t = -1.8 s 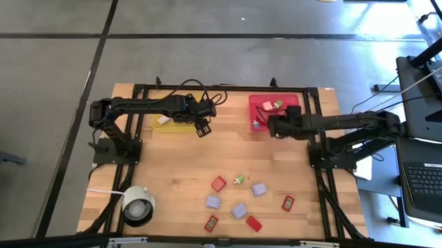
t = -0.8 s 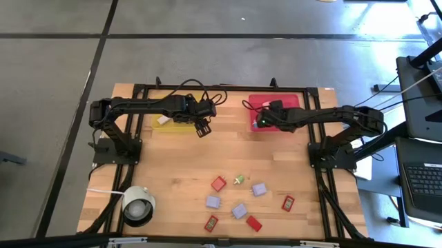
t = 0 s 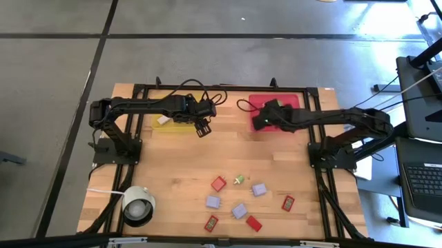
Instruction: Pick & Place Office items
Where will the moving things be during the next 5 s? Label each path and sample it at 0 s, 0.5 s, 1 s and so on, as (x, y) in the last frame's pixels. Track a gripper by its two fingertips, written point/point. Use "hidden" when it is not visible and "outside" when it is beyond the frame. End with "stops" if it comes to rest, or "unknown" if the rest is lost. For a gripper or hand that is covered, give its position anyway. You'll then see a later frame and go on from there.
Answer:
robot's right gripper: (259, 115)/(269, 111) (254, 162)/(258, 153) (260, 182)/(263, 170) (260, 192)/(260, 177) (259, 199)/(257, 184) (260, 197)/(258, 187) (261, 178)/(261, 168) (266, 132)/(269, 122) (279, 122)/(283, 114) (274, 119)/(280, 112) (274, 116)/(283, 109)

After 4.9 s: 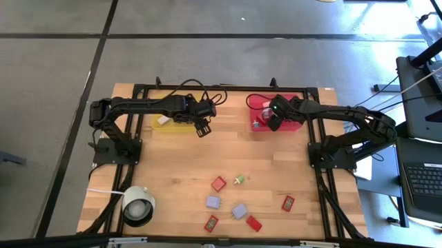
green plug adapter: (239, 180) (239, 180) (239, 180) (239, 180) (239, 180) (239, 179) (242, 172) (246, 161) (249, 128) hidden hidden
robot's right gripper: (274, 117)/(282, 110) (262, 117)/(271, 109) (247, 165)/(247, 153) (240, 179)/(239, 166) (242, 186)/(238, 174) (240, 184)/(238, 176) (238, 181)/(238, 174) (241, 163)/(242, 156) (246, 131)/(248, 125) (261, 107)/(266, 104) (277, 108)/(283, 106)

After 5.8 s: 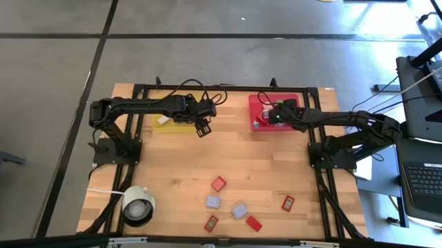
robot's left gripper: (200, 112)/(204, 120) (200, 112)/(204, 120) (200, 112)/(204, 120) (200, 112)/(204, 120) (202, 111)/(206, 119) (213, 115)/(217, 122) (217, 127)/(220, 135) (219, 132)/(219, 141) (220, 132)/(220, 141) (224, 130)/(224, 140) (228, 127)/(229, 136)
robot's right gripper: (281, 112)/(287, 111) (281, 112)/(287, 111) (279, 112)/(288, 110) (263, 117)/(271, 111) (259, 130)/(267, 123) (256, 147)/(263, 139) (265, 189)/(270, 181) (282, 208)/(292, 205) (285, 209)/(283, 198) (292, 208)/(285, 199) (291, 205)/(283, 198)

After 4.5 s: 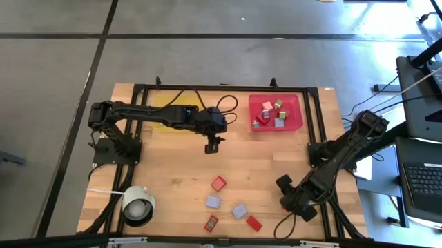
red eraser with green label: (288, 203) hidden hidden hidden (256, 149) (247, 142) (241, 145) (239, 145) (237, 145) (234, 134) (216, 113)
robot's left gripper: (224, 130)/(224, 140) (228, 127)/(229, 136) (228, 127)/(228, 137) (232, 128)/(233, 137) (237, 134)/(239, 142) (241, 138)/(243, 145) (242, 140)/(244, 149) (241, 140)/(244, 146) (242, 143)/(243, 145) (235, 136)/(237, 138) (212, 113)/(214, 115)
robot's right gripper: (292, 208)/(285, 199) (291, 205)/(283, 198) (287, 204)/(283, 197) (265, 185)/(265, 178) (254, 146)/(257, 139) (247, 144)/(249, 137) (240, 148)/(241, 141) (239, 148)/(240, 141) (238, 147)/(240, 139) (238, 156)/(240, 142) (256, 153)/(260, 139)

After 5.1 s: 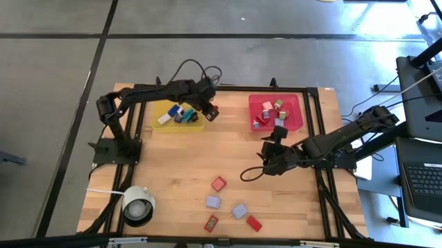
red eraser with green label: (212, 109) hidden hidden (178, 110) (178, 111) hidden hidden (178, 111) stops
robot's left gripper: (209, 109)/(211, 111) (186, 100)/(188, 102) (181, 108)/(183, 110) (181, 103)/(186, 107) (191, 107)/(195, 112) (187, 120)/(190, 126) (171, 125)/(174, 130) (171, 125)/(175, 131) (172, 125)/(176, 131) (172, 125)/(176, 130) (175, 121)/(179, 126)
robot's right gripper: (258, 153)/(262, 139) (257, 153)/(262, 140) (255, 149)/(261, 137) (254, 149)/(261, 137) (252, 155)/(257, 142) (233, 179)/(231, 165) (225, 185)/(219, 169) (222, 192)/(212, 179) (219, 189)/(212, 178) (239, 180)/(233, 173) (254, 156)/(251, 147)

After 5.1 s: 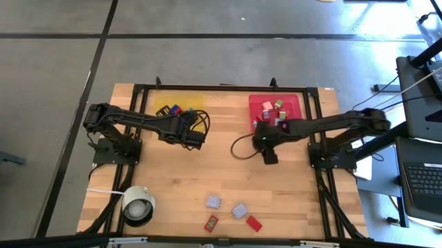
small gray plug adapter: (266, 114) (266, 114) (266, 114) (266, 114) hidden (255, 118) stops
robot's left gripper: (175, 119)/(180, 124) (177, 115)/(182, 120) (178, 114)/(183, 119) (179, 114)/(183, 119) (179, 115)/(183, 120) (191, 135)/(193, 142) (187, 139)/(191, 149) (187, 138)/(191, 148) (186, 139)/(191, 149) (185, 142)/(191, 150) (185, 145)/(191, 154)
robot's right gripper: (257, 152)/(255, 143) (266, 118)/(273, 110) (271, 110)/(279, 106) (267, 113)/(275, 109) (265, 113)/(275, 108) (261, 113)/(271, 108) (251, 142)/(256, 133) (258, 190)/(253, 175) (252, 206)/(244, 191) (244, 216)/(236, 203) (242, 218)/(234, 206)

